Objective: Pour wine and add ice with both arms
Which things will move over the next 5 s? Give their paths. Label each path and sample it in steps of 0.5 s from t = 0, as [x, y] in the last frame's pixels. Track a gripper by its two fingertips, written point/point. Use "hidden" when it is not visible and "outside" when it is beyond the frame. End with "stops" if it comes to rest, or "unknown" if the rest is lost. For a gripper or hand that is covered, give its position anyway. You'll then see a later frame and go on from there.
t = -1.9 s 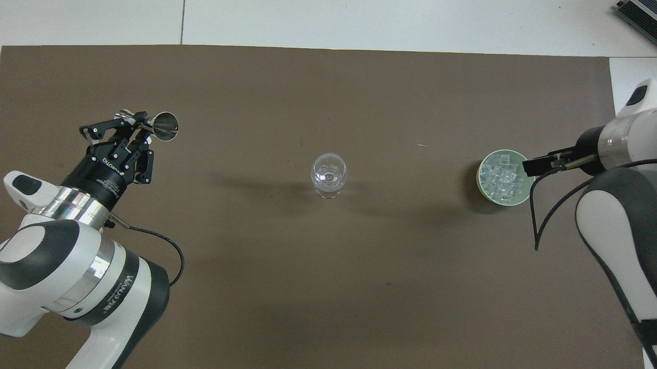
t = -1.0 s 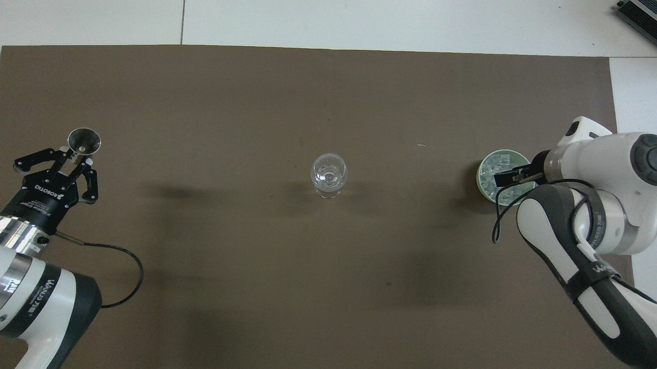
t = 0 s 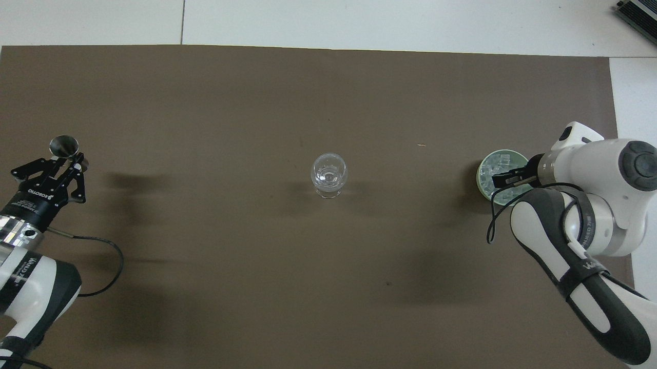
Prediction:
steel jigger: [70, 154] [66, 146] [69, 146] [75, 146] stops
clear ice cube: [495, 180] [495, 180] [495, 180] [495, 180] [496, 179] [501, 173] [505, 163] [477, 163] [408, 163] [355, 162] [332, 168]
robot's left gripper: [66, 149]/[76, 152] [62, 141]/[72, 144] [66, 141]/[76, 143] [75, 142]/[84, 145] [75, 141]/[83, 143] [76, 141]/[85, 142] [78, 140]/[86, 142] [79, 140]/[87, 142] [77, 139]/[89, 142] [73, 138]/[92, 143] [61, 139]/[96, 147]
robot's right gripper: [525, 169]/[496, 177] [520, 169]/[492, 177] [516, 170]/[491, 176] [511, 171]/[495, 176] [509, 172]/[496, 175] [514, 167]/[502, 170] [519, 160]/[505, 161] [491, 155]/[475, 153] [414, 158]/[397, 153] [363, 154]/[347, 150] [346, 157]/[330, 154]

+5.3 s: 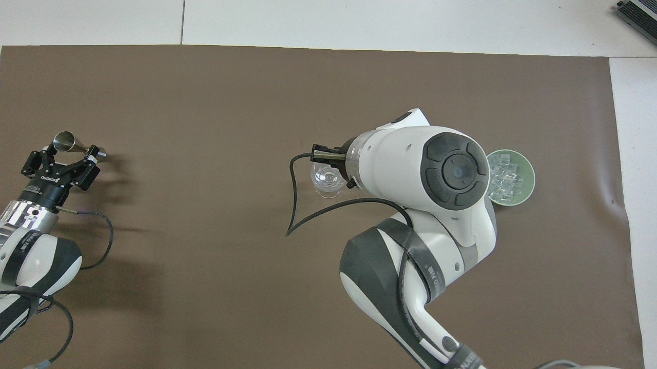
robot's left gripper: [57, 138]/[91, 145] [48, 131]/[84, 138] [37, 122]/[78, 129] [17, 95]/[67, 117] [13, 84]/[53, 125] [31, 92]/[43, 137] [31, 92]/[43, 137] [33, 94]/[40, 139] [18, 87]/[20, 137] [22, 89]/[24, 139] [26, 96]/[20, 143]
robot's right gripper: [342, 159]/[326, 156] [340, 163]/[324, 161] [347, 165]/[318, 160] [366, 156]/[322, 147] [443, 139]/[396, 126] [513, 139]/[464, 126] [573, 149]/[519, 139] [600, 151]/[544, 143] [596, 153]/[540, 146] [596, 153]/[540, 146] [616, 169]/[559, 159]

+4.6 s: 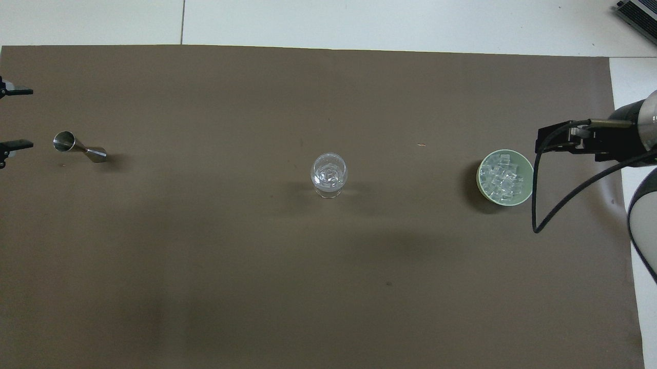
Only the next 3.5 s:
robot's left gripper: [22, 89]/[24, 139] [27, 98]/[18, 144] [34, 104]/outside [48, 127]/outside [31, 138]/outside [24, 153]/outside [29, 163]/outside [40, 168]/outside
robot's right gripper: [597, 153]/[541, 146] [622, 170]/[566, 159] [648, 167]/[591, 159] [649, 170]/[592, 162] [651, 175]/[593, 166] stops

